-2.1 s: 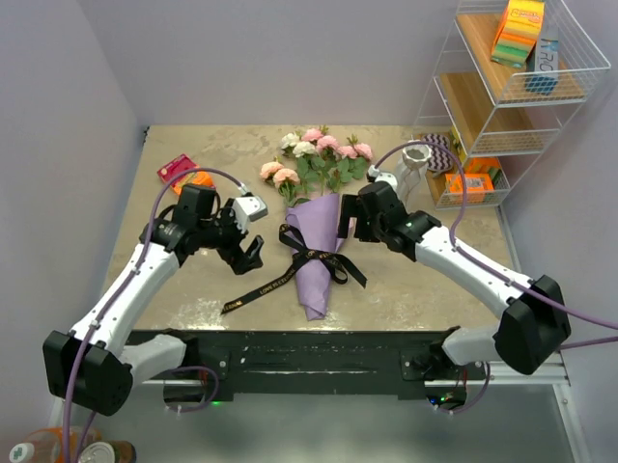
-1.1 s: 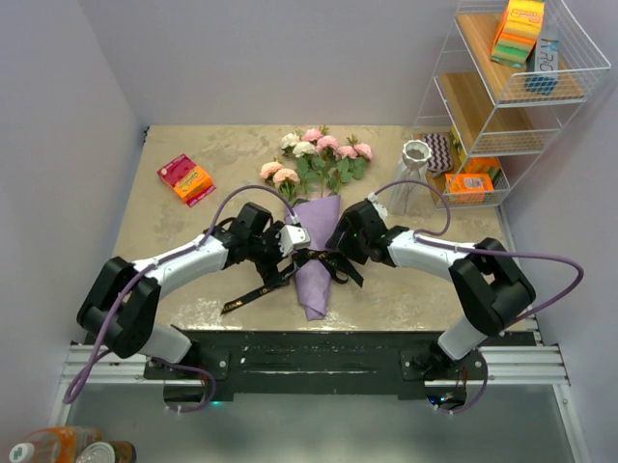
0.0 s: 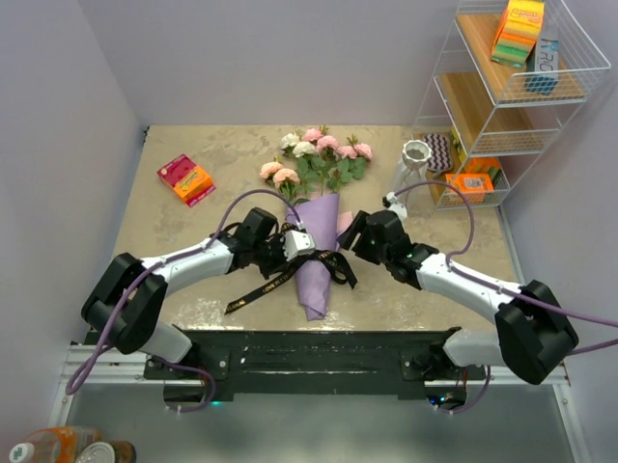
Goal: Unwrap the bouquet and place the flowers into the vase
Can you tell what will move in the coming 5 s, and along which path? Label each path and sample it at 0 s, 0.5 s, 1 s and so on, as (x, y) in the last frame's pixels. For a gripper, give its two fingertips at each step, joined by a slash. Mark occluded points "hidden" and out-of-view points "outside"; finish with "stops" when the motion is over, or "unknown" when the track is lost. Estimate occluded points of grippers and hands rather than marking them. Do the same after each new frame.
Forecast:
robot's left gripper: (286, 269)/(286, 269) (283, 271)/(287, 289) (285, 269)/(290, 287) (286, 271)/(287, 271) (285, 270)/(285, 270) (287, 263)/(287, 263) (286, 260)/(287, 260) (286, 259)/(286, 259) (284, 260)/(284, 260) stops
robot's right gripper: (339, 238)/(358, 247) (348, 257)/(369, 263) (342, 254)/(361, 256) (336, 256)/(355, 255) (330, 249)/(343, 246) (332, 240)/(332, 240) (323, 244)/(333, 241) (316, 254)/(333, 257) (315, 247)/(326, 253) (325, 236)/(329, 239) (322, 237)/(323, 237)

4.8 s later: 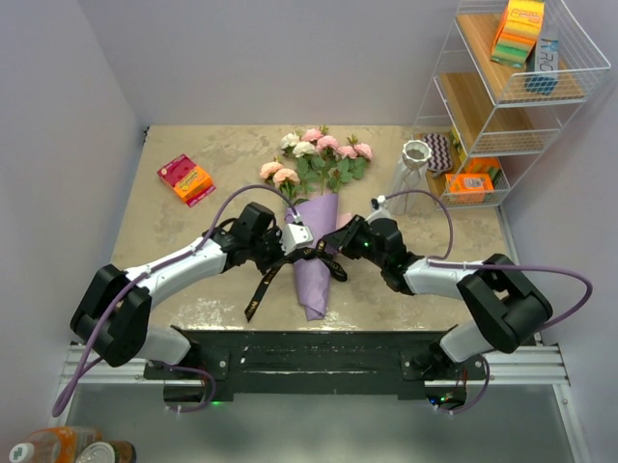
black ribbon with gold lettering: (300, 260) (300, 257) (302, 255) (295, 260) (290, 262) stops
purple and pink wrapping paper: (315, 249) (315, 249) (315, 249) (315, 249) (315, 249) (315, 249) (315, 249) (316, 249) (316, 248) (289, 244) (291, 247)
peach flower stem: (295, 220) (295, 220) (295, 220) (295, 220) (295, 220) (295, 220) (295, 220) (295, 220) (294, 220) (281, 216) (279, 218)
robot's left gripper: (282, 263)/(282, 263) (281, 257)/(281, 258) (211, 211)/(211, 211) (147, 216)/(178, 232) (270, 212)/(275, 239) (289, 207)/(289, 227) (293, 212)/(293, 224) (294, 212)/(294, 217) (296, 210)/(296, 210) (321, 191)/(321, 201) (280, 188)/(290, 209)
robot's right gripper: (323, 237)/(326, 238) (334, 222)/(334, 222) (415, 213)/(415, 213) (438, 207)/(471, 227) (420, 200)/(455, 212) (405, 203)/(436, 207) (398, 204)/(424, 206) (395, 204)/(419, 205) (394, 203)/(417, 204) (395, 204)/(420, 205) (394, 206)/(422, 207)

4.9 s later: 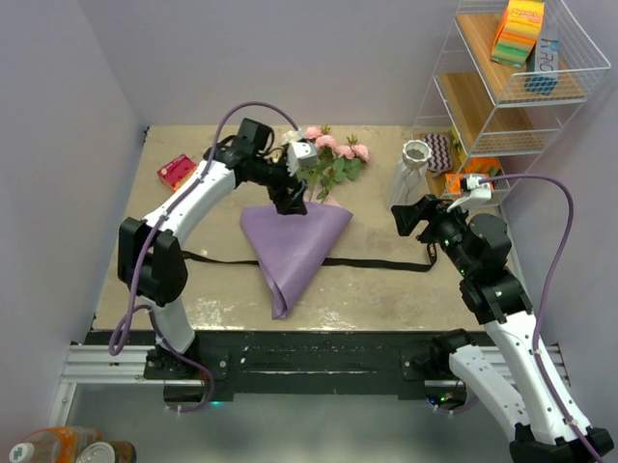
purple and pink wrapping paper: (293, 247) (286, 247) (286, 247) (286, 247) (286, 247) (288, 248) (291, 252) (296, 256) (298, 259) (294, 258) (293, 258)
robot's left gripper: (299, 188)/(307, 211) (261, 213)/(275, 227) (261, 208)/(275, 221) (257, 198)/(268, 213) (263, 201)/(268, 215) (266, 213)/(267, 219) (267, 213)/(267, 213) (293, 218)/(293, 218) (337, 201)/(337, 201) (360, 209)/(360, 210) (286, 234)/(287, 235)
robot's right gripper: (394, 206)/(422, 207) (393, 209)/(421, 209) (393, 209)/(421, 209) (393, 208)/(421, 209) (392, 208)/(418, 208) (391, 207)/(417, 207) (389, 207)/(414, 206) (395, 203)/(419, 202) (403, 200)/(429, 200) (410, 201)/(440, 200) (407, 204)/(437, 203)

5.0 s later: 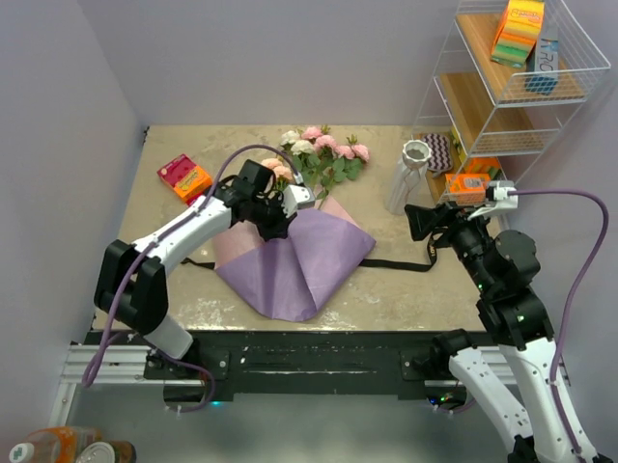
purple and pink wrapping paper: (293, 258) (289, 258) (284, 258) (284, 258) (285, 259) (295, 263) (304, 266) (312, 275) stops
robot's left gripper: (286, 235)/(286, 235) (271, 235)/(272, 237) (272, 232)/(280, 244) (269, 231)/(277, 243) (276, 239)/(276, 239) (279, 235)/(279, 235) (288, 260)/(288, 260) (261, 308)/(261, 308) (261, 318)/(246, 336) (269, 288)/(250, 314) (294, 244)/(281, 288)
robot's right gripper: (407, 204)/(437, 203) (408, 205)/(437, 205) (408, 205)/(437, 205) (407, 206)/(436, 205) (408, 202)/(436, 200) (408, 200)/(437, 198) (420, 182)/(451, 179) (420, 172)/(453, 170) (392, 186)/(422, 185) (347, 214)/(376, 208) (315, 260)/(339, 249)

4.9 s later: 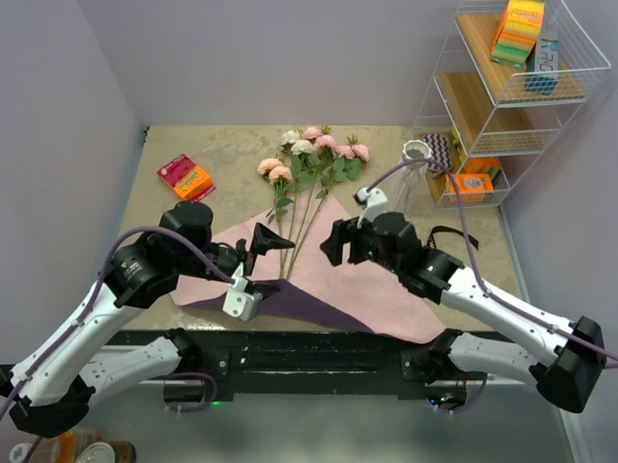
purple and pink wrapping paper: (309, 273) (304, 275) (302, 293) (299, 311) stops
pink flower stem with large blooms: (308, 197) (308, 197) (308, 197) (308, 197) (308, 197) (308, 197) (309, 182) (309, 162) (328, 117) (405, 57) (451, 46)
white flower stem: (295, 204) (295, 204) (295, 204) (295, 204) (295, 204) (295, 204) (290, 204) (285, 204) stops
peach flower stem: (279, 218) (279, 218) (279, 218) (279, 218) (279, 218) (279, 218) (275, 219) (270, 221) stops
robot's left gripper: (294, 246)/(281, 288) (290, 207)/(294, 257) (275, 150)/(301, 179) (244, 185)/(272, 198) (235, 215)/(259, 227) (229, 211)/(251, 222) (228, 211)/(249, 222) (227, 214)/(246, 225) stops
robot's right gripper: (321, 245)/(347, 236) (290, 315)/(310, 297) (293, 303)/(317, 286) (316, 225)/(338, 223) (296, 202)/(313, 201) (296, 206)/(311, 205) (302, 206)/(311, 205) (308, 199)/(309, 199) (320, 127)/(321, 127) (406, 42)/(407, 42) (462, 23)/(463, 23)

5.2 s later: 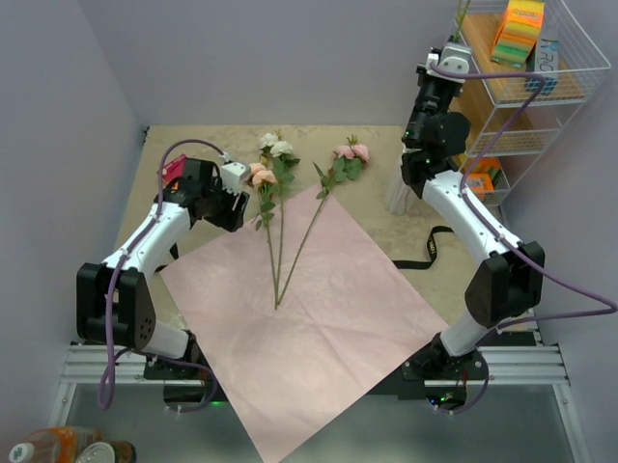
pink flower stem with large blooms: (451, 48) (437, 78) (428, 92) stops
pink flower stem with small blooms: (323, 205) (323, 205) (323, 205) (323, 205) (323, 205) (323, 205) (322, 205) (321, 186) (329, 160) (399, 96) (454, 46)
robot's left gripper: (224, 214)/(242, 224) (223, 215)/(241, 224) (221, 215)/(240, 224) (220, 212)/(239, 223) (210, 203)/(239, 219) stops
robot's right gripper: (456, 36)/(456, 36) (434, 70)/(447, 73) (421, 108)/(449, 111) (322, 160)/(355, 150) (303, 193)/(335, 193) (311, 199)/(336, 203) (314, 204)/(328, 206) (322, 202)/(322, 202) (319, 147)/(320, 147) (397, 51)/(399, 51) (461, 33)/(462, 33)

